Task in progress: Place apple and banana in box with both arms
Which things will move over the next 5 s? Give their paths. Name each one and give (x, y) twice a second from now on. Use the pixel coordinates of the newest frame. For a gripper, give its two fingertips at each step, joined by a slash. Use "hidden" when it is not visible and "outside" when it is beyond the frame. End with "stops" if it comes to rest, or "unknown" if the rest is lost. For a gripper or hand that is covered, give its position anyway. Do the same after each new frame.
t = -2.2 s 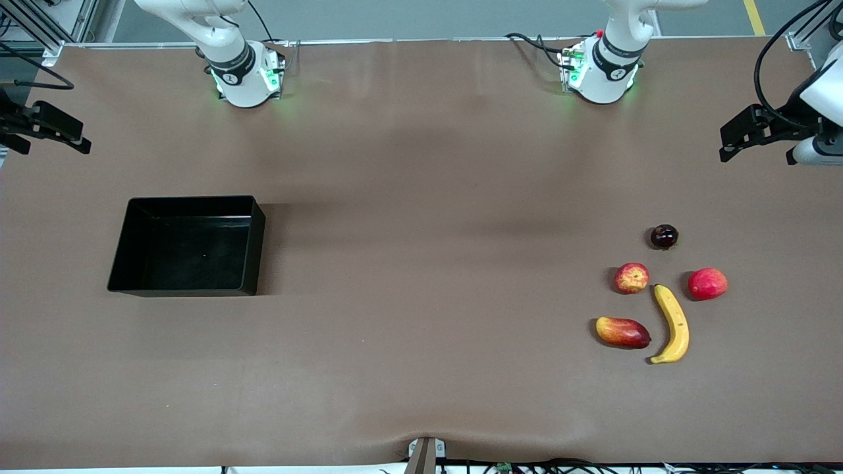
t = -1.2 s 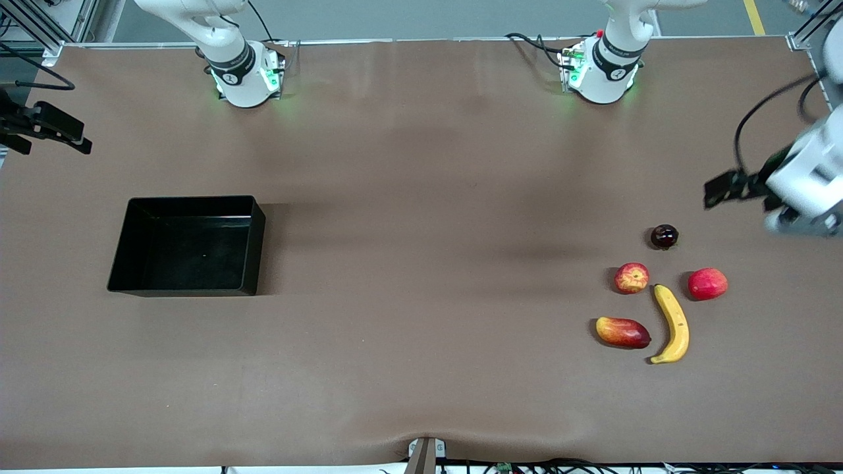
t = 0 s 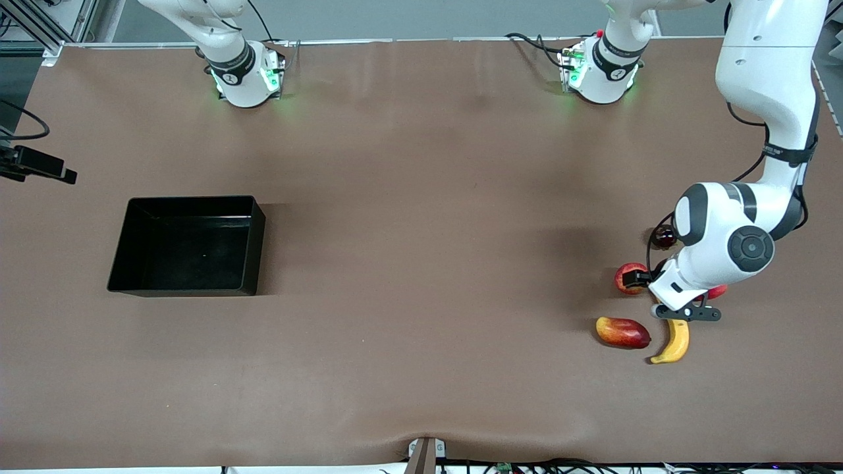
black box: (187, 246) (187, 246) (187, 246) (187, 246) (187, 246) (189, 244) (220, 242) (292, 247) (365, 252) (429, 259) (471, 264)
red-yellow apple: (632, 278) (632, 278) (631, 278) (632, 279) (640, 280) (652, 279) (659, 278) stops
robot's left gripper: (628, 285)/(665, 287) (619, 282)/(655, 284) (613, 278)/(647, 281) (611, 279)/(637, 283) (627, 281)/(655, 286) (637, 277)/(667, 281) (647, 274)/(677, 278) stops
robot's right gripper: (26, 176)/(73, 178) (58, 215)/(100, 215) (69, 239)/(107, 237) (82, 247)/(116, 244) (113, 241)/(131, 239) (126, 240)/(128, 239) (132, 235)/(134, 234) (179, 241)/(181, 240) (288, 237)/(291, 237) (366, 246)/(368, 246) (412, 248)/(414, 249)

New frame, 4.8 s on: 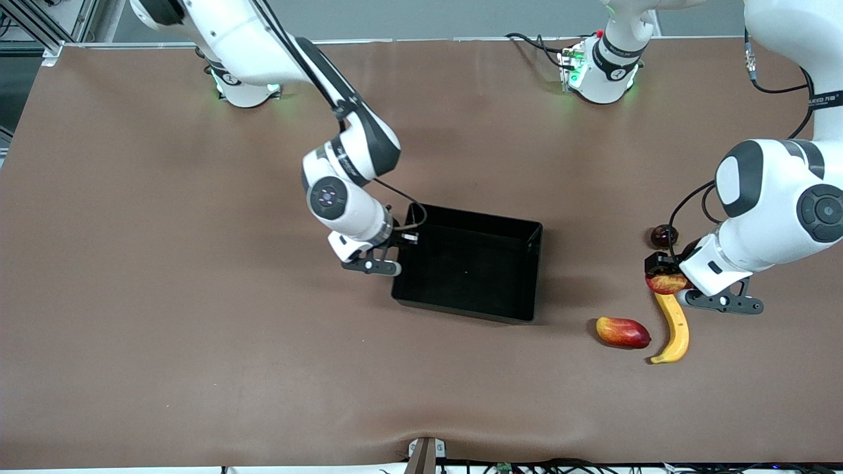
red-yellow apple: (665, 278) (652, 276) (587, 262) hidden hidden hidden hidden (501, 253) stops
robot's left gripper: (649, 275)/(679, 279) (635, 273)/(666, 278) (571, 261)/(600, 263) (508, 256)/(537, 256) (498, 264)/(525, 264) (496, 261)/(521, 262) (488, 256)/(513, 256) (482, 261)/(517, 261) (522, 286)/(563, 283) (644, 305)/(686, 300) (671, 326)/(712, 321)
robot's right gripper: (404, 246)/(406, 246) (407, 254)/(420, 255) (341, 262)/(380, 266) (219, 262)/(261, 272) (117, 212)/(166, 223) (17, 166)/(72, 168) (34, 143)/(87, 142) (10, 143)/(67, 142) stops

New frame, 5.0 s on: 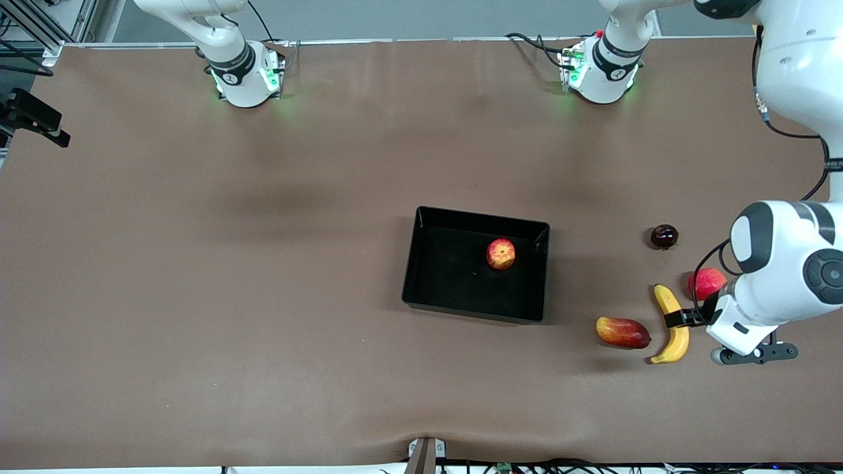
yellow banana: (673, 324) (673, 324) (673, 324) (678, 325) (684, 325) (665, 314) (533, 283) (464, 272) (453, 270) stops
robot's left gripper: (671, 325)/(712, 320) (673, 338)/(710, 332) (667, 332)/(702, 326) (673, 327)/(691, 325) (682, 331)/(696, 330) (661, 318)/(677, 317) (532, 287)/(547, 287) (464, 275)/(478, 276) (444, 270)/(457, 271) (450, 278)/(472, 278) (528, 293)/(574, 286)

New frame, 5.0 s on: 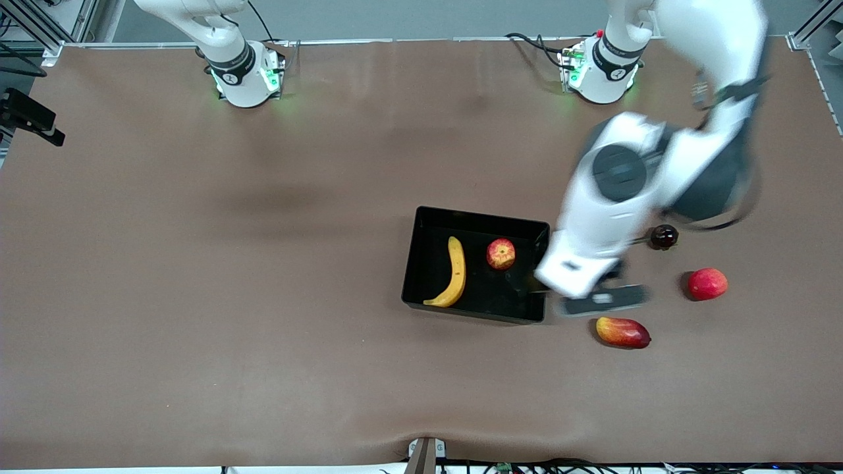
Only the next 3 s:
robot's left gripper: (543, 293)/(590, 285) (651, 275)/(706, 264) (691, 229)/(749, 219) (693, 191)/(752, 187) (698, 173)/(757, 168) (689, 175)/(747, 171) (682, 174)/(738, 171)

